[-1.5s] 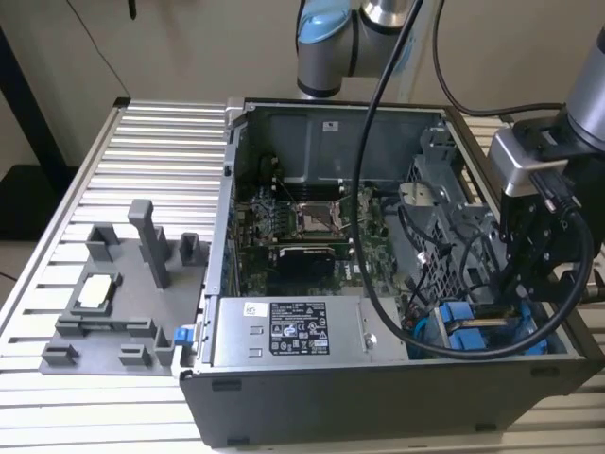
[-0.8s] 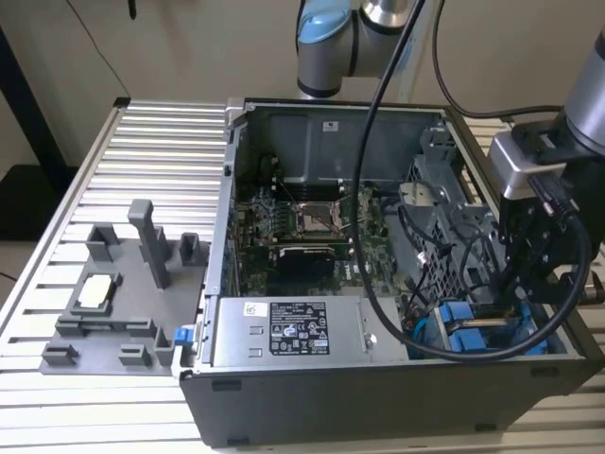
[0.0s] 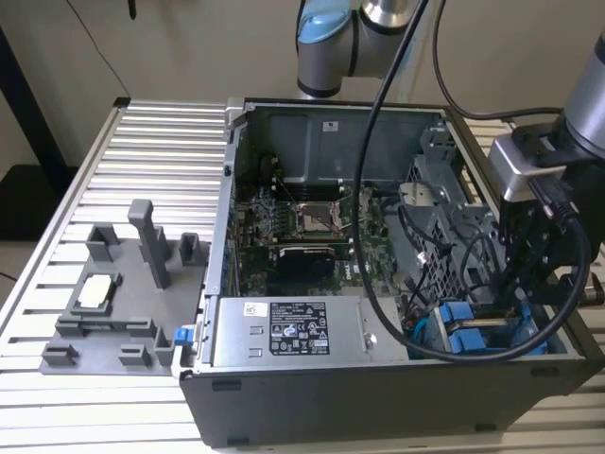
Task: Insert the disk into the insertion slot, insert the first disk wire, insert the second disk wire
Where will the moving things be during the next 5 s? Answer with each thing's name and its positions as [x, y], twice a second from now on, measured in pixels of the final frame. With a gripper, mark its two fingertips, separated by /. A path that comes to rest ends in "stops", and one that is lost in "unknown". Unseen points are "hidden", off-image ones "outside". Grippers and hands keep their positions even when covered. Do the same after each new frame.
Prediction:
gripper: [495, 290]/[498, 296] [495, 291]/[498, 297] [494, 292]/[497, 299] [493, 295]/[496, 301] [492, 295]/[495, 302] [493, 292]/[498, 303] [498, 285]/[504, 297] [506, 275]/[512, 287] [515, 264]/[521, 276] stops

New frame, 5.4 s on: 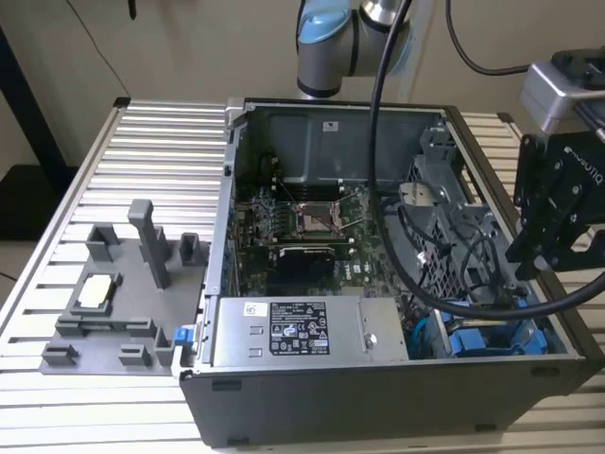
gripper: [507, 262]/[513, 274] [501, 253]/[507, 265] [495, 250]/[500, 263] [487, 250]/[493, 262] [476, 249]/[481, 262] [461, 247]/[465, 259] [449, 245]/[453, 257] [443, 244]/[447, 256] [439, 246]/[443, 257] [436, 248]/[440, 259] [433, 247]/[436, 258]

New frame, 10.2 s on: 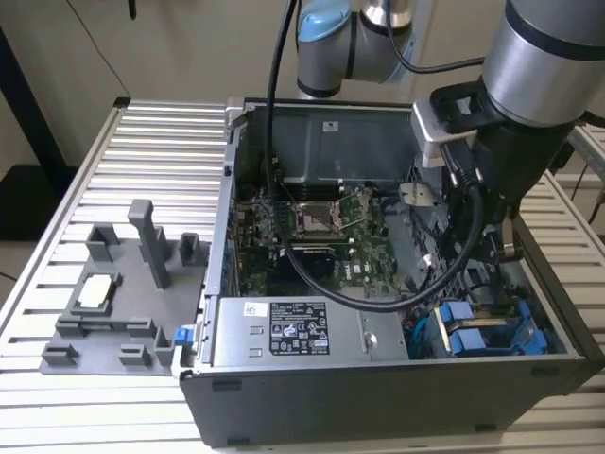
black disk wire with plug: [426, 236] [432, 240] [438, 243] [443, 247] [446, 251] [447, 252] [448, 253] [451, 255] [454, 257] stops
gripper: [439, 252]/[441, 257] [446, 257]/[447, 261] [452, 264]/[453, 268] [457, 271]/[458, 276] [460, 278]/[462, 282] [461, 279]/[463, 283] [464, 280]/[466, 284] [469, 281]/[471, 285] [474, 282]/[476, 287] [476, 285]/[478, 289] [477, 287]/[479, 291]

